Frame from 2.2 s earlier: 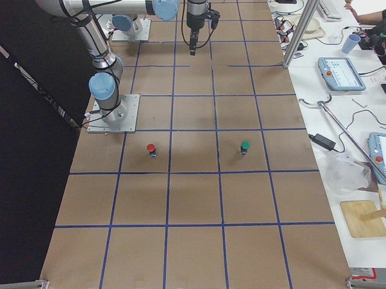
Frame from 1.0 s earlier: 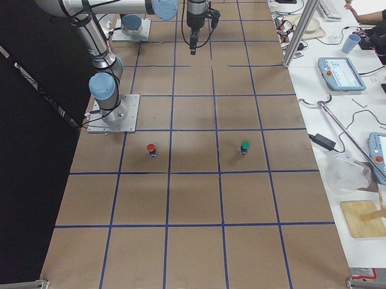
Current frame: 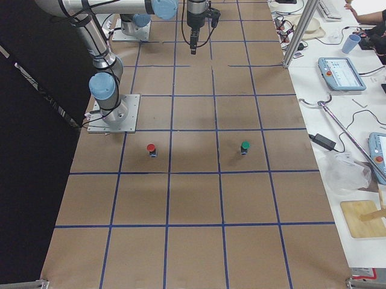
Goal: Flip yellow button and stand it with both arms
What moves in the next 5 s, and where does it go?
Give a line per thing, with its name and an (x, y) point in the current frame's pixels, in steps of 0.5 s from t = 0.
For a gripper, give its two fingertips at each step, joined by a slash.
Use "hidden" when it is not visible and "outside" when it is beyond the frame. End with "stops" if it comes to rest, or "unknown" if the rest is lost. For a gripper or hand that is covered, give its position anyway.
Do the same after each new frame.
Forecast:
robot's left gripper: outside outside/(198, 2) (199, 1)/(198, 7) (200, 1)/(199, 6) (200, 2)/(199, 7) (201, 2)/(200, 7) (201, 4)/(200, 7) (202, 1)/(202, 3) (203, 2)/(202, 4) (205, 14)/(205, 13) (205, 18)/(205, 13)

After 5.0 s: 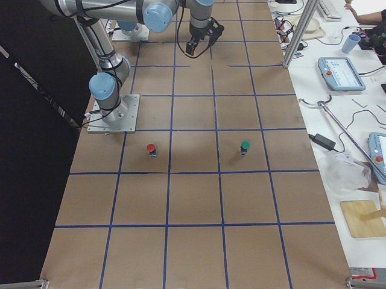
robot's left gripper: (205, 18)/(205, 13) (201, 16)/(201, 9) (200, 14)/(200, 6) (200, 11)/(200, 3) (200, 11)/(200, 3) (200, 11)/(200, 3) (199, 10)/(200, 2) (199, 9)/(200, 2) (199, 10)/(200, 2) (199, 13)/outside (209, 9)/outside
robot's right gripper: (202, 40)/(192, 54) (207, 24)/(190, 33) (210, 21)/(192, 24) (208, 17)/(190, 19) (206, 14)/(188, 15) (206, 10)/(188, 11) (205, 10)/(188, 11) (201, 9)/(192, 10) (201, 9)/(193, 10) (201, 9)/(193, 10) (205, 18)/(197, 19)

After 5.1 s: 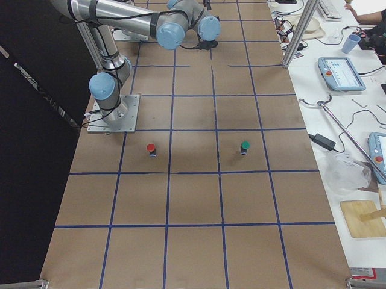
yellow push button: hidden hidden (193, 78) (198, 102) (203, 123) (205, 133) (208, 142) (207, 145) stops
robot's left gripper: (211, 10)/outside (211, 11)/(217, 8) outside/(213, 2) outside outside outside stops
robot's right gripper: (206, 20)/(198, 21) (201, 46)/(194, 51) (198, 76)/(196, 83) (202, 100)/(205, 107) (202, 121)/(208, 126) (205, 130)/(213, 133) (206, 140)/(213, 142) (204, 144)/(212, 146) (203, 141)/(215, 145) (202, 135)/(218, 141) (204, 103)/(216, 114)

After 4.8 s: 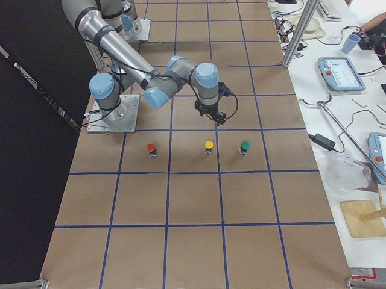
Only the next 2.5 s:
robot's right gripper: (203, 116)/(218, 125) (205, 87)/(213, 101) (207, 70)/(210, 85) (202, 53)/(200, 66) (195, 41)/(191, 52) (196, 39)/(192, 51)

